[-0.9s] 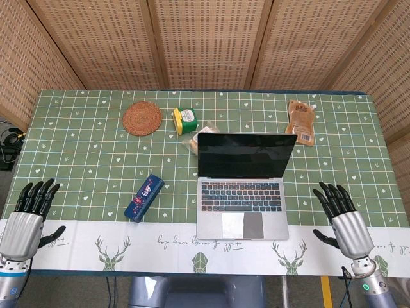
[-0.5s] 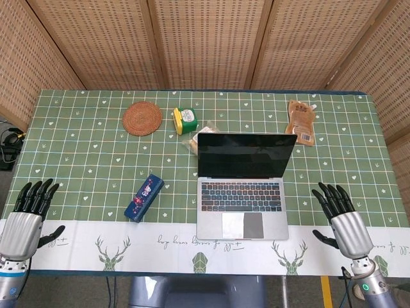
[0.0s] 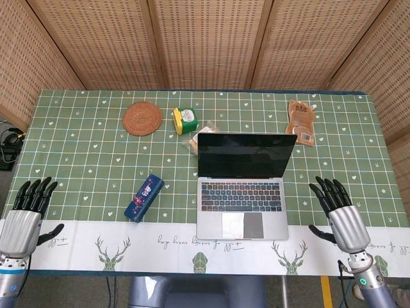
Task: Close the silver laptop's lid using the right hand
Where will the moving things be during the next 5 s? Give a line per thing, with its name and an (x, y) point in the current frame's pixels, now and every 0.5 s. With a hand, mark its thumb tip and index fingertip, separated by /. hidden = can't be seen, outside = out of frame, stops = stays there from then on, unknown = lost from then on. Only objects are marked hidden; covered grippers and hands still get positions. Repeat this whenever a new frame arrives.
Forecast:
silver laptop: (243, 185) (243, 185) (243, 185) (243, 185) (243, 191) (243, 199) (243, 203) (243, 209) stops
right robot hand: (310, 226)/(310, 184) (299, 175)/(288, 146) (280, 152)/(266, 124) (273, 150)/(259, 126) (269, 152)/(259, 135) (269, 159)/(262, 147) (272, 166)/(264, 157) (273, 175)/(265, 167) (271, 186)/(264, 179) (269, 196)/(263, 190) (269, 202)/(262, 196)

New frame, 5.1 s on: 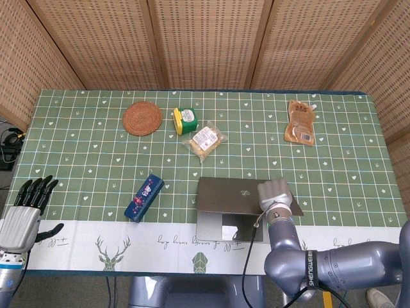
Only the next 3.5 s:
right robot hand: (268, 203)/(262, 197) (268, 207)/(261, 202) (268, 211)/(262, 205) (268, 214)/(262, 209) (268, 216)/(262, 211) (269, 218)/(263, 213) (270, 215)/(265, 207) (266, 203)/(265, 184)

